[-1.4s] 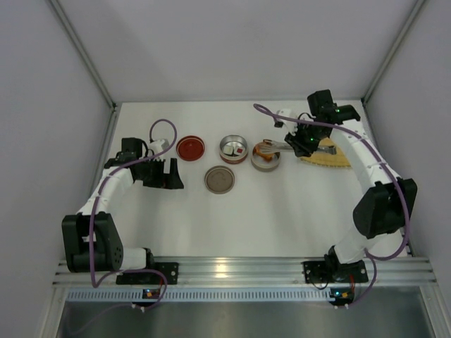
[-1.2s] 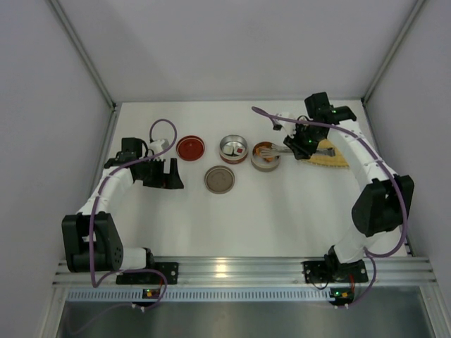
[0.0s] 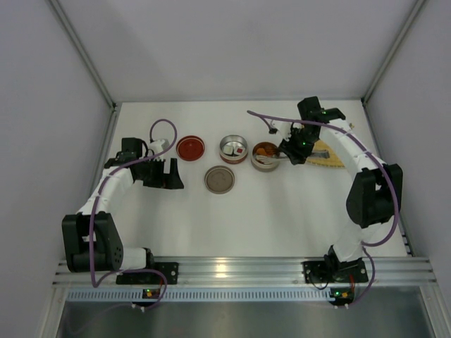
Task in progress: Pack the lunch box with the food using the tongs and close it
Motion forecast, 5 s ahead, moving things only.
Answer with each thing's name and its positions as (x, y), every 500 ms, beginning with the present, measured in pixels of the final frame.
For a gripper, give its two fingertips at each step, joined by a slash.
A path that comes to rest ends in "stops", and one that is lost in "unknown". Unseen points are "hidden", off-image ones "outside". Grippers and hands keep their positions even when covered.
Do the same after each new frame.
metal tongs: (292, 156) (308, 159) (323, 163) (338, 164) (330, 169) (327, 172) stops
round taupe lid: (219, 180) (219, 180) (219, 180) (219, 180) (219, 180) (219, 180) (219, 180) (219, 180) (219, 180) (219, 181) (228, 173)
robot's left gripper: (165, 185)/(183, 186) (164, 184)/(183, 186) (163, 181)/(182, 183) (162, 176)/(181, 179) (161, 176)/(181, 179) (160, 178)/(180, 180) (159, 179)/(179, 183) (160, 180)/(180, 182) stops
robot's right gripper: (293, 164)/(297, 154) (299, 150)/(302, 145) (334, 161)/(337, 161) (334, 166)/(338, 166) (325, 170)/(333, 170) (318, 175)/(335, 174) (314, 158)/(338, 154) (249, 155)/(260, 145) (231, 181)/(240, 173) (230, 178)/(236, 174) (237, 175)/(237, 175)

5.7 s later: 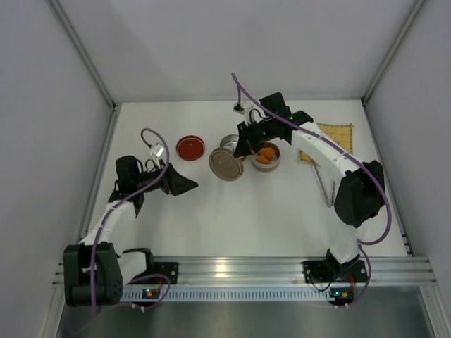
round taupe lid: (226, 164) (226, 173) (229, 184) (227, 195) (225, 201) (226, 201) (221, 188) (218, 175) (218, 165) stops
robot's left gripper: (190, 179)/(198, 183) (182, 161)/(193, 183) (197, 171)/(198, 200) (213, 178)/(210, 203) (220, 192)/(216, 208) (218, 198)/(217, 204) (212, 189)/(214, 194) (211, 177)/(214, 176) (212, 168)/(215, 167) stops
robot's right gripper: (235, 155)/(235, 155) (231, 166)/(231, 166) (234, 177)/(234, 177) (230, 192)/(230, 192) (227, 195)/(227, 195) (226, 197)/(227, 196) (256, 148)/(267, 143) (255, 160)/(265, 155) (230, 172)/(242, 168) (220, 167)/(230, 164) (218, 167)/(227, 165)

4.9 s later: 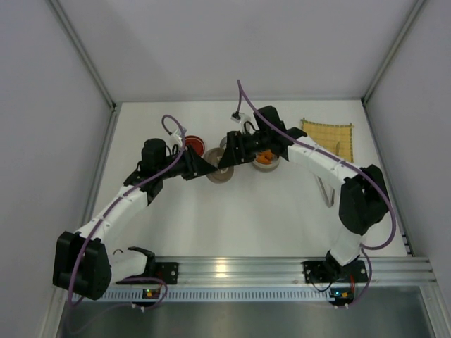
round taupe lid: (218, 165) (217, 167) (217, 165) (217, 166) (218, 174) (216, 173) (214, 169) (215, 166) (215, 165) (217, 163) (253, 148)
robot's left gripper: (214, 169)/(217, 168) (214, 168)/(217, 167) (214, 167)/(217, 166) (212, 163)/(215, 163) (213, 176)/(216, 174) (212, 173)/(215, 172) (209, 168)/(213, 166) (210, 167)/(213, 165) (210, 165)/(214, 163) (207, 168)/(219, 161) (175, 153)/(189, 149)
robot's right gripper: (218, 167)/(228, 165) (220, 168)/(223, 168) (223, 165)/(224, 166) (223, 161)/(224, 162) (220, 163)/(220, 163) (224, 152)/(233, 150) (218, 159)/(232, 155) (214, 165)/(224, 162) (216, 166)/(219, 165) (217, 166)/(217, 166) (259, 146)/(260, 145)

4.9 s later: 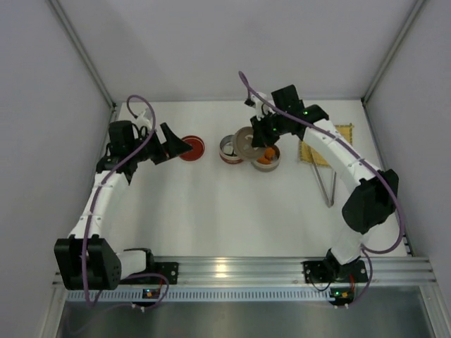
round taupe lid: (249, 144) (263, 158) (265, 155) (266, 151) (265, 151) (265, 151) (265, 153) (266, 154) (266, 154) (271, 165) (277, 177)
round taupe lunch container: (266, 157) (266, 157) (266, 157) (266, 157) (266, 157) (266, 157) (266, 157) (266, 157) (266, 157) (271, 168) (276, 180)
robot's left gripper: (178, 154)/(192, 147) (180, 165)/(191, 165) (179, 166)/(191, 168) stops
robot's right gripper: (252, 146)/(253, 145) (267, 157)/(267, 157) (269, 149)/(269, 148) (270, 148)/(270, 147) (267, 148)/(267, 148) (268, 148)/(268, 148) (269, 151)/(269, 150) (269, 152)/(269, 152) (268, 151)/(268, 151) (273, 159)/(273, 159) (283, 179)/(283, 179)

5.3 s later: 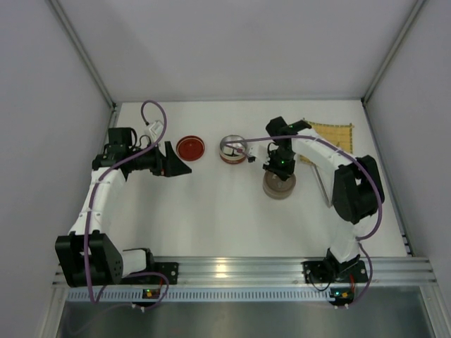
round taupe lid: (279, 182) (278, 183) (278, 184) (273, 188) stops
round taupe lunch container: (278, 185) (278, 187) (277, 188) (272, 192) stops
robot's left gripper: (179, 168)/(191, 169) (179, 169)/(191, 171) (178, 169)/(190, 170) (177, 170)/(190, 170) (177, 170)/(190, 170) (178, 169)/(190, 170) (178, 169)/(190, 169) (178, 169)/(190, 169) (178, 169)/(190, 169) (177, 168)/(190, 169) (163, 153)/(180, 152)
robot's right gripper: (283, 180)/(283, 180) (283, 182)/(283, 181) (282, 184)/(282, 184) (272, 193)/(276, 189) (269, 196)/(276, 190) (274, 192)/(280, 187) (278, 181)/(284, 176) (273, 172)/(273, 172) (270, 183)/(270, 183) (280, 182)/(280, 182) (276, 165)/(280, 162)

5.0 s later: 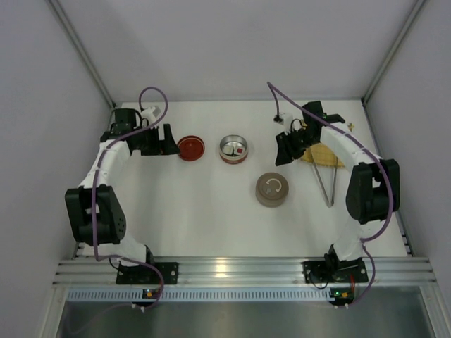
round red lid: (190, 148) (190, 149) (190, 150) (192, 154) (198, 160) (203, 155) (205, 149) (207, 148) (207, 146) (208, 144) (209, 142)
robot's left gripper: (162, 152)/(180, 151) (172, 143)/(182, 142) (174, 147)/(178, 146) (179, 158)/(179, 158) (185, 161)/(185, 161) (192, 154)/(192, 154) (195, 149)/(195, 149) (196, 149)/(196, 149) (200, 150)/(200, 150) (202, 149)/(202, 149) (203, 153)/(204, 152)
robot's right gripper: (276, 164)/(280, 161) (270, 157)/(284, 146) (271, 157)/(283, 134) (251, 161)/(256, 134) (236, 170)/(231, 144) (232, 167)/(241, 144) (223, 156)/(231, 138) (215, 154)/(221, 139) (212, 150)/(215, 143) (210, 150)/(211, 145) (210, 149)/(211, 149)

